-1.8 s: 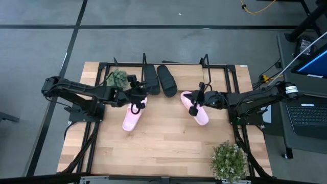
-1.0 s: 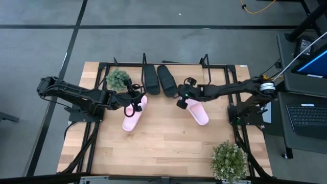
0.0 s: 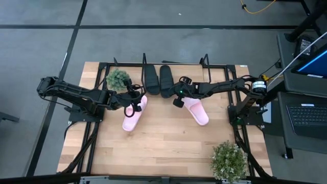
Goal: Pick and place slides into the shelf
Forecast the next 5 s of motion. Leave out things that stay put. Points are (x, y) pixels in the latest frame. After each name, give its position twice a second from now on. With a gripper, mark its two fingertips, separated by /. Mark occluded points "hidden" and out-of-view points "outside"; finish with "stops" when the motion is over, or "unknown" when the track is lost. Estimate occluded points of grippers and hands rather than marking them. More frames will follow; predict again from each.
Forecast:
pink slide sandal: (135, 113) (135, 113) (135, 113) (135, 113) (135, 113) (135, 113) (135, 113) (135, 113) (135, 113) (134, 113) (143, 106)
robot's left gripper: (144, 87)/(145, 92) (144, 87)/(145, 92) (143, 87)/(145, 92) (143, 88)/(145, 93) (143, 88)/(145, 93) (144, 99)/(144, 104) (134, 105)/(134, 110) (132, 107)/(131, 112) (132, 104)/(131, 108) (134, 106)/(134, 106) (142, 99)/(142, 99)
robot's right gripper: (176, 91)/(176, 91) (175, 91)/(175, 91) (176, 90)/(176, 90) (177, 98)/(177, 98) (180, 116)/(180, 116) (180, 120)/(180, 120) (180, 120)/(180, 120) (179, 118)/(179, 118) (179, 117)/(179, 117) (179, 117)/(179, 116) (175, 111)/(175, 110)

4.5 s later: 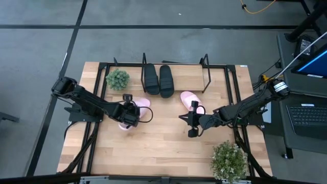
pink slide sandal: (134, 113) (143, 106) (152, 100) (161, 93) (161, 93) (161, 93) (162, 93) (163, 93) (163, 93) (164, 92) (168, 88)
robot's left gripper: (134, 106)/(134, 106) (142, 99)/(142, 99) (149, 90)/(149, 90) (155, 84)/(155, 84) (156, 83)/(156, 83) (156, 84)/(156, 84) (157, 86)/(157, 86) (157, 87)/(157, 87) (158, 88)/(158, 88) (159, 89)/(159, 89) (159, 91)/(160, 94)
robot's right gripper: (179, 117)/(179, 116) (175, 111)/(175, 110) (172, 108)/(173, 103) (167, 100)/(168, 95) (159, 96)/(161, 91) (160, 92)/(162, 88) (161, 91)/(162, 87) (163, 89)/(163, 87) (164, 89)/(165, 86) (165, 87)/(165, 87) (167, 86)/(168, 85)

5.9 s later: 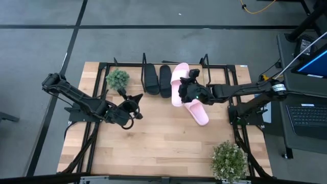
pink slide sandal: (179, 84) (181, 83) (181, 80) (181, 78) stops
robot's right gripper: (181, 79)/(181, 79) (182, 77)/(182, 76) (183, 72)/(183, 72) (182, 70)/(182, 69) (180, 71)/(180, 70) (179, 70)/(179, 69) (179, 70)/(180, 69) (180, 72)/(180, 69) (180, 73)/(180, 69) (183, 72)/(183, 70) (190, 80)/(190, 80)

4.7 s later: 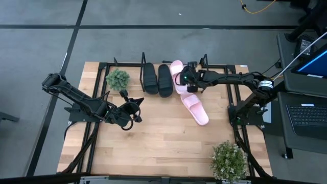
robot's left gripper: (144, 98)/(144, 98) (144, 98)/(144, 98) (144, 98)/(144, 98) (144, 98)/(144, 98) (144, 98)/(144, 98) (144, 98)/(144, 98) (144, 98)/(144, 98) (144, 101)/(144, 101) (143, 109)/(143, 109) (142, 114)/(142, 114) (142, 114)/(142, 114)
robot's right gripper: (188, 74)/(188, 74) (191, 82)/(191, 82) (191, 86)/(191, 86) (185, 90)/(185, 90) (190, 91)/(190, 91) (191, 86)/(191, 86) (194, 95)/(194, 95) (194, 106)/(194, 106) (193, 107)/(193, 107) (194, 107)/(194, 107) (194, 109)/(194, 106)

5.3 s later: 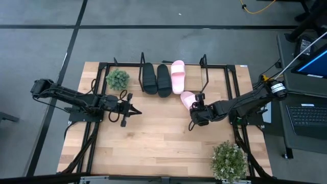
pink slide sandal: (195, 108) (195, 108) (195, 108) (195, 108) (195, 108) (195, 108) (194, 109) (194, 105) (194, 95) (193, 86) (193, 82)
robot's right gripper: (194, 108)/(194, 105) (195, 106)/(195, 102) (194, 105)/(194, 102) (194, 105)/(194, 102) (193, 105)/(193, 102) (193, 105)/(193, 102) (194, 104)/(194, 103) (192, 99)/(192, 99) (192, 85)/(193, 85) (196, 79)/(196, 79) (195, 76)/(195, 76)

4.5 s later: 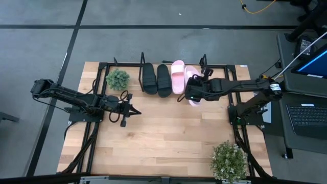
pink slide sandal: (193, 86) (193, 82) (192, 79) (193, 75) (194, 75) (192, 75) stops
robot's right gripper: (196, 79)/(196, 79) (195, 76)/(195, 76) (196, 73)/(197, 72) (195, 69)/(195, 68) (195, 69)/(195, 68) (194, 68)/(194, 68) (195, 69)/(195, 69) (195, 70)/(195, 69) stops

